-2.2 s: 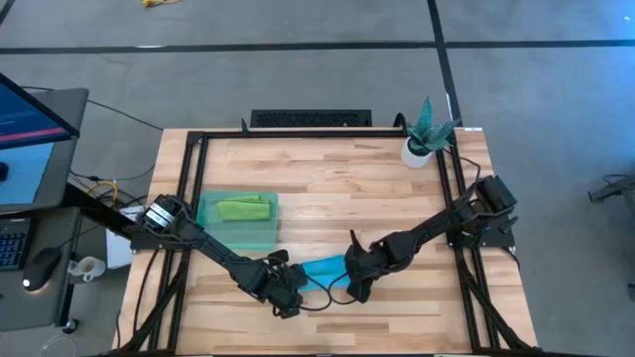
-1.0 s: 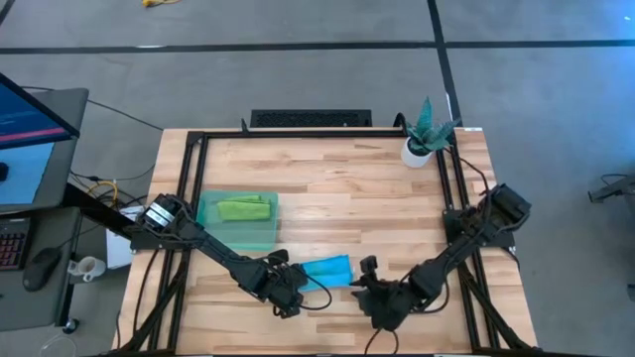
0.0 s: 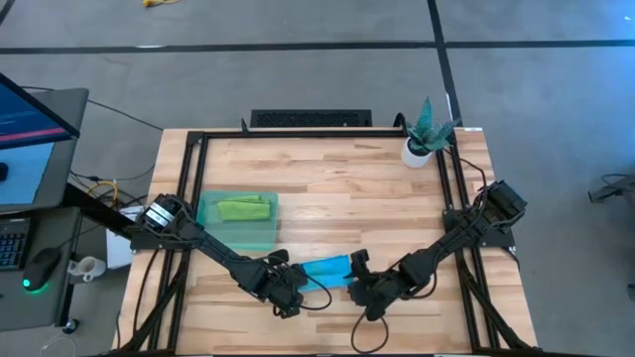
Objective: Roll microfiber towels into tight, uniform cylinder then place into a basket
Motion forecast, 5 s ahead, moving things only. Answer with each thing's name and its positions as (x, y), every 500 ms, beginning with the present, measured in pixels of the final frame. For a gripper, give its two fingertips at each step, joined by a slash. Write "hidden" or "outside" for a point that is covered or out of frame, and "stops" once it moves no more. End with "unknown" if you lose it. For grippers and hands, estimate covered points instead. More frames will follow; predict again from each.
blue microfiber towel: (319, 274) (319, 274) (319, 273) (317, 272) (317, 272) (316, 272) (319, 282) (322, 292) (325, 302) (326, 303) (326, 312)
robot's left gripper: (293, 282)/(294, 287) (292, 282)/(293, 287) (293, 282)/(293, 287) (291, 280)/(292, 285) (291, 276)/(292, 286) (291, 275)/(290, 291) (290, 272)/(291, 284) (289, 288)/(289, 289) (290, 310)/(290, 311) (289, 307)/(289, 309) (284, 321)/(285, 322)
robot's right gripper: (348, 292)/(344, 277) (348, 286)/(346, 272) (347, 275)/(347, 273) (348, 279)/(348, 278) (348, 280)/(348, 279) (347, 282)/(348, 280) (348, 284)/(348, 283) (353, 297)/(353, 295) (359, 315)/(358, 313) (361, 319)/(361, 318) (364, 325)/(364, 324)

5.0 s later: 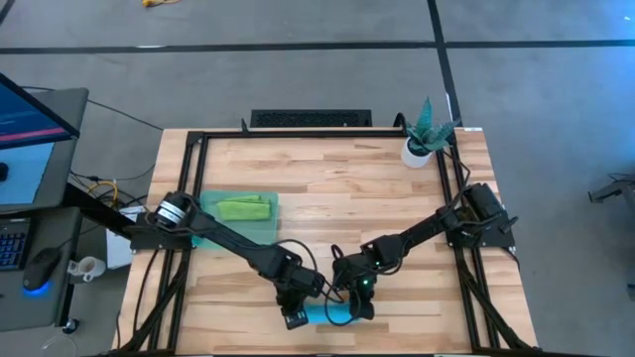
robot's left gripper: (284, 321)/(285, 322) (288, 315)/(288, 316) (289, 312)/(289, 313) (295, 311)/(296, 312) (297, 305)/(298, 308) (295, 304)/(297, 311) (286, 297)/(288, 306) (308, 321)/(306, 331) (308, 305)/(308, 314) (303, 295)/(305, 303) (311, 306)/(310, 315)
robot's right gripper: (364, 325)/(364, 324) (361, 315)/(361, 314) (364, 318)/(364, 317) (364, 317)/(364, 316) (360, 311)/(360, 310) stops

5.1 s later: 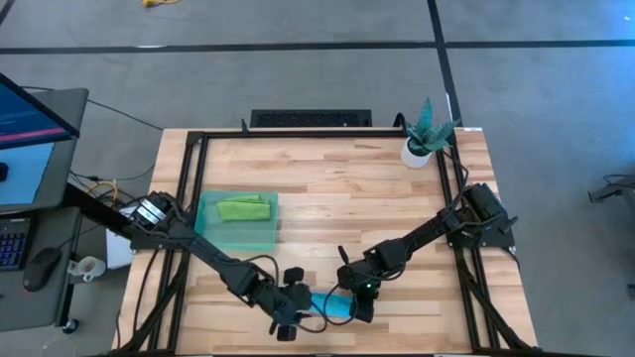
robot's left gripper: (313, 306)/(312, 315) (309, 295)/(309, 304) (304, 298)/(305, 306) (305, 298)/(307, 306) stops
robot's right gripper: (361, 313)/(361, 311) (361, 313)/(362, 312) (359, 315)/(361, 309) (366, 302)/(368, 292) (358, 297)/(357, 286) (358, 305)/(356, 297) (352, 310)/(351, 304) (353, 306)/(354, 300) (351, 300)/(353, 296) stops

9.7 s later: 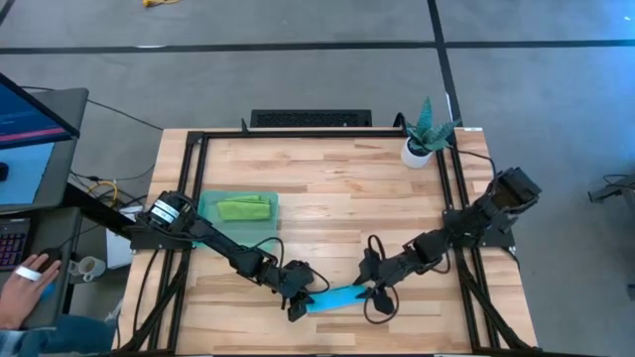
blue microfiber towel: (333, 298) (333, 300) (331, 299) (329, 297) (324, 294) (305, 286) (278, 256) (260, 246) (243, 232) stops
robot's left gripper: (310, 301)/(310, 302) (310, 301)/(310, 302) (311, 299)/(311, 300) (309, 296)/(309, 297) (300, 288)/(300, 289) (283, 276)/(283, 276) (259, 253)/(259, 254) (238, 237)/(238, 238) (216, 224)/(216, 224) (218, 224)/(218, 224) (218, 223)/(223, 229)
robot's right gripper: (356, 298)/(354, 285) (356, 298)/(355, 285) (359, 300)/(358, 295) (358, 303)/(357, 301) (346, 304)/(346, 302) (324, 292)/(324, 291) (301, 259)/(301, 258) (280, 253)/(280, 252) (258, 237)/(258, 236) (261, 232)/(261, 230) (264, 234)/(264, 232)

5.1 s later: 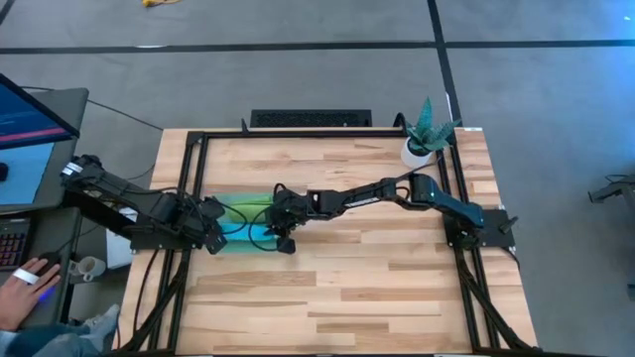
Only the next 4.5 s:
translucent green basket: (237, 222) (237, 221) (245, 220) (252, 221) stops
rolled green towel: (245, 211) (245, 210) (252, 209) (259, 210) stops
robot's left gripper: (218, 223)/(223, 231) (221, 215)/(227, 224) (222, 214)/(227, 223) (244, 215)/(247, 223) (265, 232)/(265, 232) (271, 225)/(271, 225) (254, 212)/(254, 212) (250, 215)/(250, 215) stops
robot's right gripper: (265, 234)/(265, 233) (266, 235)/(266, 231) (269, 238)/(268, 224) (323, 257)/(317, 242) (363, 258)/(357, 242) (380, 243)/(376, 226) (394, 238)/(389, 222) (395, 231)/(392, 215) stops

